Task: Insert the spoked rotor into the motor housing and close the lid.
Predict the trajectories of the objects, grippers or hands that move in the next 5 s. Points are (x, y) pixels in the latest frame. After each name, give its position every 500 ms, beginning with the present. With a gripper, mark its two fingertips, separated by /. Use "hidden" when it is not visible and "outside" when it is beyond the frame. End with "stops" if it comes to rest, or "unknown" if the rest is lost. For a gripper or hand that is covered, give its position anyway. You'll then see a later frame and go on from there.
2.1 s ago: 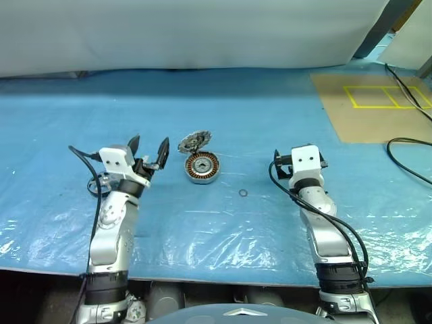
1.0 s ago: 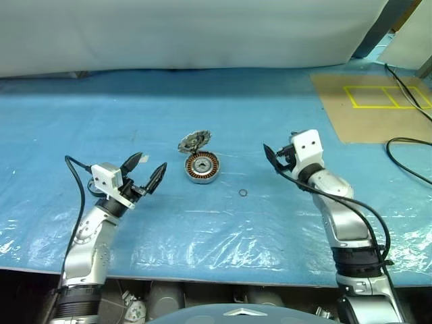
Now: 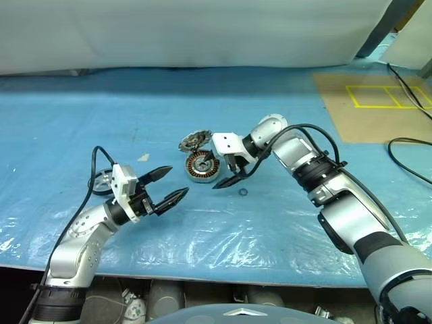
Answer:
motor housing with copper coils: (202, 167) (202, 167) (201, 165) (199, 173) (203, 181) (200, 183) stops
round metal motor lid: (194, 141) (195, 140) (195, 139) (197, 147) (203, 154) (192, 157) stops
small metal washer: (243, 192) (242, 190) (242, 190) (242, 190) (242, 190) (242, 190) (242, 190) (243, 191) (241, 188) (237, 184) (232, 179)
left gripper: (173, 167)/(189, 188) (178, 165)/(196, 186) (178, 158)/(196, 178) (179, 161)/(196, 180) (181, 167)/(199, 187) (182, 164)/(200, 184) (185, 173)/(202, 197) (187, 177)/(203, 203) (185, 173)/(201, 199) (180, 170)/(194, 195) (175, 166)/(188, 191)
right gripper: (212, 188)/(203, 161) (210, 188)/(200, 163) (208, 181)/(201, 167) (205, 188)/(199, 173) (210, 196)/(203, 181) (210, 193)/(201, 174) (230, 187)/(229, 165) (238, 193)/(246, 174) (235, 192)/(242, 177) (232, 187)/(236, 177) (229, 182)/(231, 176)

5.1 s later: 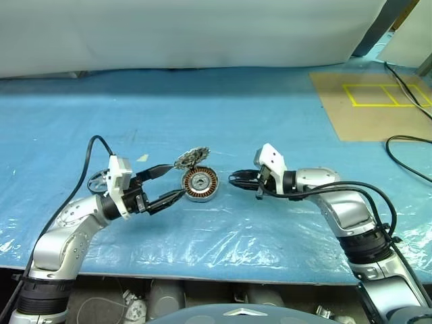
small metal washer: (232, 178) (204, 177) (199, 179) stops
left gripper: (174, 165)/(187, 190) (174, 176)/(187, 203) (168, 186)/(180, 215) (162, 197)/(172, 225) (163, 197)/(173, 225) (171, 189)/(182, 218) (177, 183)/(189, 212) (176, 183)/(188, 211) (174, 186)/(185, 213) (174, 186)/(186, 213) (176, 183)/(188, 211)
right gripper: (229, 181)/(229, 176) (202, 180)/(202, 174) (197, 181)/(197, 176) (196, 182)/(197, 178) (196, 182)/(197, 178) (196, 182)/(197, 177) (195, 182)/(197, 175) (196, 181)/(199, 171) (196, 180)/(197, 173) (194, 180)/(194, 176) (193, 179)/(194, 176)

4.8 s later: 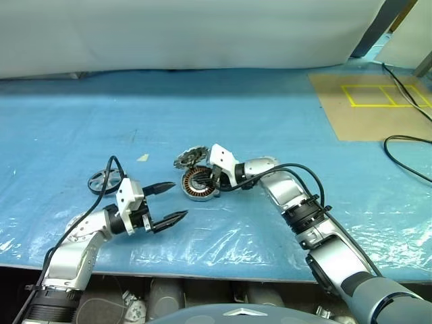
right gripper: (192, 180)/(193, 176) (194, 179)/(194, 176) (192, 174)/(193, 171) (191, 170)/(192, 167) (190, 171)/(191, 168) (190, 175)/(191, 172) (190, 179)/(191, 177) stops

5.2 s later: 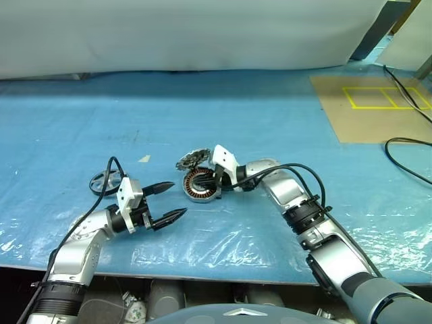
left gripper: (175, 183)/(188, 209) (177, 183)/(189, 208) (178, 182)/(191, 208) (180, 182)/(192, 208) (180, 182)/(192, 207) (180, 181)/(192, 207) (180, 182)/(192, 208) (180, 181)/(192, 206) (158, 174)/(173, 198) (120, 169)/(138, 188) (93, 157)/(109, 177)
right gripper: (192, 182)/(193, 179) (192, 181)/(193, 178) (193, 183)/(194, 179) (194, 184)/(195, 181) (191, 175)/(192, 172) (192, 182)/(193, 179) (193, 181)/(193, 178) (192, 173)/(192, 171) (208, 175)/(209, 172) (221, 181)/(221, 178) (223, 184)/(223, 181)

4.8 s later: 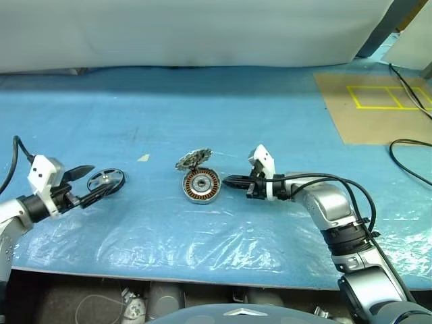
spoked rotor: (106, 182) (113, 178) (113, 178) (113, 178) (113, 178) (116, 180) (124, 185) (131, 190) stops
left gripper: (95, 167)/(113, 184) (99, 149)/(107, 173) (120, 161)/(116, 185) (122, 164)/(117, 190) (123, 168)/(118, 194) (128, 170)/(121, 198) (137, 174)/(128, 202) (144, 177)/(134, 204) (135, 167)/(124, 194) (136, 176)/(126, 191) (132, 175)/(123, 191)
right gripper: (222, 182)/(222, 180) (225, 187)/(225, 184) (226, 190)/(226, 187) (229, 189)/(229, 186) (232, 188)/(233, 185) (232, 187)/(233, 184) (231, 186)/(231, 183) (229, 185)/(229, 182) (228, 184)/(228, 181) (231, 190)/(231, 187) (232, 190)/(232, 188)

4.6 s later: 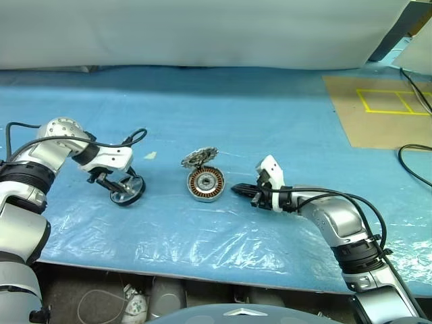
spoked rotor: (128, 190) (128, 189) (129, 188) (128, 187) (138, 185) (139, 185) (138, 187) (148, 189) (188, 193) (196, 180) (204, 174)
left gripper: (136, 177)/(126, 192) (132, 175)/(122, 191) (127, 173)/(118, 189) (132, 178)/(121, 193) (143, 173)/(132, 188) (145, 175)/(132, 192) (144, 178)/(132, 194) (152, 180)/(143, 193) (190, 183)/(180, 198) (196, 171)/(188, 186) (203, 166)/(197, 180)
right gripper: (231, 190)/(231, 187) (232, 190)/(232, 188) (234, 191)/(234, 188) (233, 191)/(233, 188) (229, 189)/(229, 186) (230, 190)/(230, 187) (228, 187)/(228, 184) (230, 185)/(230, 182) (238, 187)/(239, 184) (241, 191)/(241, 188) (239, 191)/(240, 188)

